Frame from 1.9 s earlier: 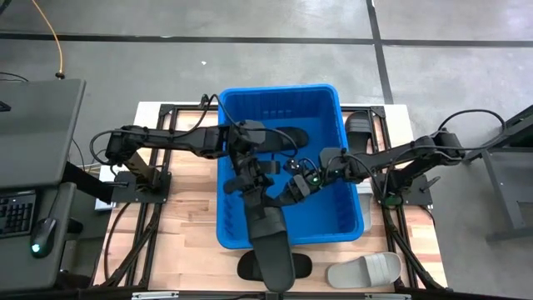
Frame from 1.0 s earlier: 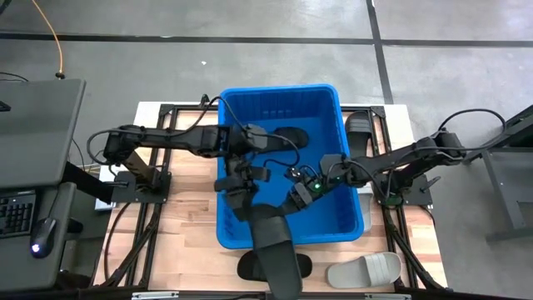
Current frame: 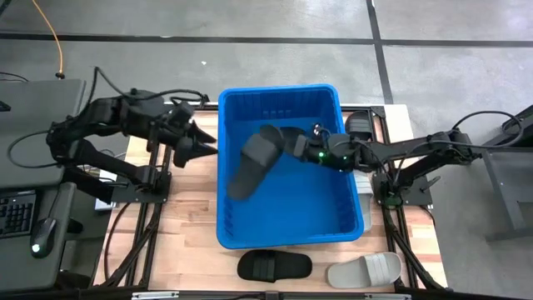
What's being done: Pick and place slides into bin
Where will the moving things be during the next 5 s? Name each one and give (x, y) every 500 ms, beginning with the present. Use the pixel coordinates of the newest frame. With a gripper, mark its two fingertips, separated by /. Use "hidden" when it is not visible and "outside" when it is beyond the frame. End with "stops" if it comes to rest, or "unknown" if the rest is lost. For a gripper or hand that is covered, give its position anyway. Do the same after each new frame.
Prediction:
black slide sandal: (255, 163) (257, 132) (258, 118) (261, 119) (261, 121) (261, 121) (256, 127) (244, 129) (256, 135) (267, 137) (274, 132)
robot's left gripper: (214, 142)/(216, 152) (207, 139)/(212, 147) (219, 137)/(222, 143) (224, 142)/(227, 147) (222, 139)/(224, 144) (242, 148)/(244, 151) (233, 154)/(234, 155) (216, 149)/(217, 151) (219, 153)/(220, 154) (248, 153)/(249, 154) (256, 142)/(258, 142)
robot's right gripper: (275, 139)/(276, 139) (283, 112)/(283, 113) (286, 105)/(286, 105) (290, 103)/(290, 103) (291, 106)/(291, 106) (292, 106)/(292, 106) (286, 124)/(285, 123) (278, 160)/(278, 158) (285, 170)/(283, 166) (286, 168)/(284, 164) (292, 161)/(289, 155)

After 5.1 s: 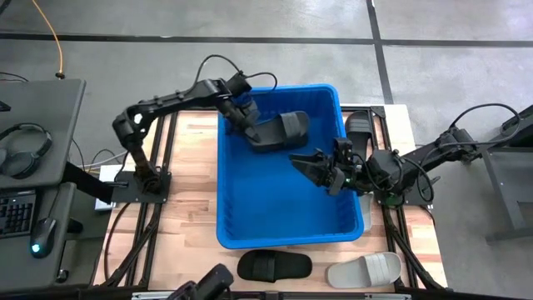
black slide sandal: (276, 131) (276, 136) (276, 136) (276, 133) (272, 132) (263, 133) (261, 132) stops
black slide sandal: (280, 139) (280, 139) (279, 138) (277, 136) (273, 135) (265, 136) (262, 136) stops
blue plastic bin: (287, 166) (287, 166) (286, 165) (284, 162) (281, 163) (272, 163) (269, 163) stops
robot's left gripper: (257, 141)/(258, 141) (259, 147)/(261, 146) (258, 145)/(260, 144) (256, 142)/(261, 140) (248, 143)/(259, 138) (235, 145)/(248, 143) (235, 136)/(249, 135) (224, 132)/(238, 132) (249, 139)/(255, 141) (262, 133)/(261, 141) (259, 147)/(255, 159)
robot's right gripper: (292, 161)/(289, 156) (292, 161)/(289, 155) (292, 161)/(289, 155) (292, 161)/(289, 154) (292, 161)/(289, 154) (292, 163)/(289, 155) (291, 156)/(288, 148) (290, 157)/(287, 150) (286, 150)/(283, 144) (282, 145)/(283, 142) (288, 155)/(292, 154)

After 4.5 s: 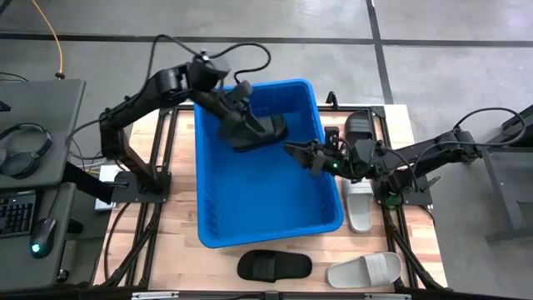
robot's left gripper: (262, 133)/(261, 141) (259, 147)/(255, 159) (265, 164)/(256, 182) (223, 128)/(222, 142) (172, 113)/(173, 120) (172, 126)/(172, 131) (169, 120)/(169, 125) stops
robot's right gripper: (282, 145)/(283, 142) (288, 155)/(292, 154) (307, 145)/(312, 144) (322, 141)/(325, 137) (331, 137)/(335, 136) (340, 137)/(346, 140) (346, 138)/(350, 145) (352, 134)/(354, 140) (354, 136)/(356, 144) (358, 128)/(360, 136) (354, 126)/(356, 134)

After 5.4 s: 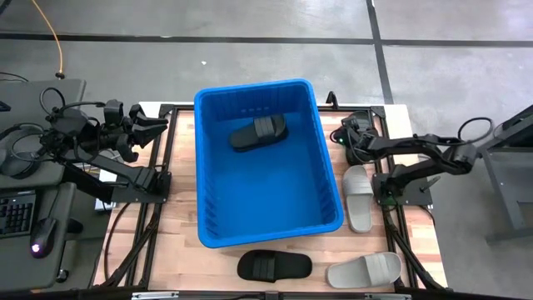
black slide sandal: (358, 139) (357, 137) (356, 133) (360, 109) (353, 83) (303, 78) (257, 75) (228, 83) (198, 91) (193, 89) (185, 85)
robot's left gripper: (169, 122)/(169, 127) (169, 122)/(169, 126) (169, 122)/(169, 126) (169, 121)/(169, 125) (171, 117)/(171, 122) (192, 124)/(193, 129) (195, 119)/(197, 128) (210, 126)/(217, 135) (209, 119)/(216, 127) (210, 119)/(216, 125) (209, 121)/(209, 122)
robot's right gripper: (349, 125)/(351, 133) (345, 126)/(345, 126) (348, 119)/(348, 119) (356, 96)/(356, 96) (351, 68)/(351, 68) (296, 65)/(296, 65) (249, 78)/(249, 78) (218, 78)/(218, 78) (196, 94)/(196, 94) (194, 101)/(194, 101) (193, 110)/(193, 110)

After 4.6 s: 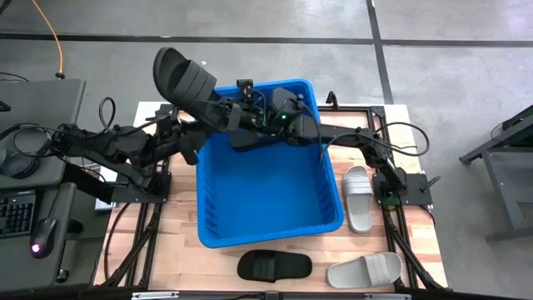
black slide sandal: (192, 89) (184, 84) (175, 79) (175, 97) (186, 133) (188, 164) (190, 177) (194, 183) (197, 188) (196, 188) (200, 183)
robot's left gripper: (211, 119)/(215, 125) (208, 121)/(208, 122) (197, 119)/(197, 120) (187, 140)/(187, 140) (177, 171)/(176, 172) (166, 195)/(165, 195) (164, 201)/(163, 202) (171, 205)/(170, 205) stops
robot's right gripper: (193, 103)/(193, 103) (193, 111)/(192, 111) (192, 119)/(191, 117) (203, 128)/(197, 126) (226, 127)/(216, 124) (223, 129)/(219, 127) (222, 138)/(220, 134) (219, 151)/(216, 147) (221, 169)/(221, 162) (217, 165)/(217, 159) (217, 161)/(217, 161)

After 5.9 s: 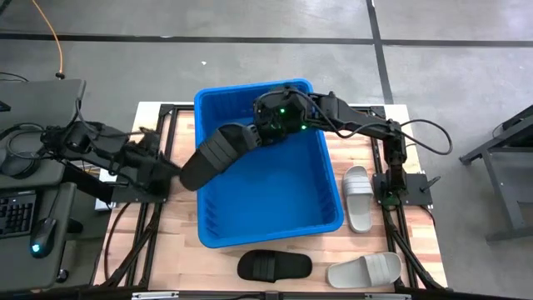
black slide sandal: (217, 157) (242, 145) (249, 150) (244, 158) (247, 167) (248, 169) (252, 169) (258, 168) stops
robot's left gripper: (181, 168)/(182, 173) (184, 143)/(187, 150) (182, 132)/(187, 141) (183, 132)/(187, 140) (183, 130)/(186, 139) (182, 129)/(186, 139) (182, 129)/(186, 139) (182, 129)/(186, 139) (182, 129)/(186, 138) (182, 128)/(186, 138) (185, 132)/(188, 141)
robot's right gripper: (238, 138)/(238, 138) (257, 133)/(258, 133) (260, 140)/(261, 140) (252, 147)/(253, 147) (259, 156)/(259, 155) (264, 157)/(266, 157) (266, 154)/(272, 153) (273, 150)/(285, 148) (270, 151)/(283, 148) (252, 156)/(264, 149) (256, 179)/(267, 172)

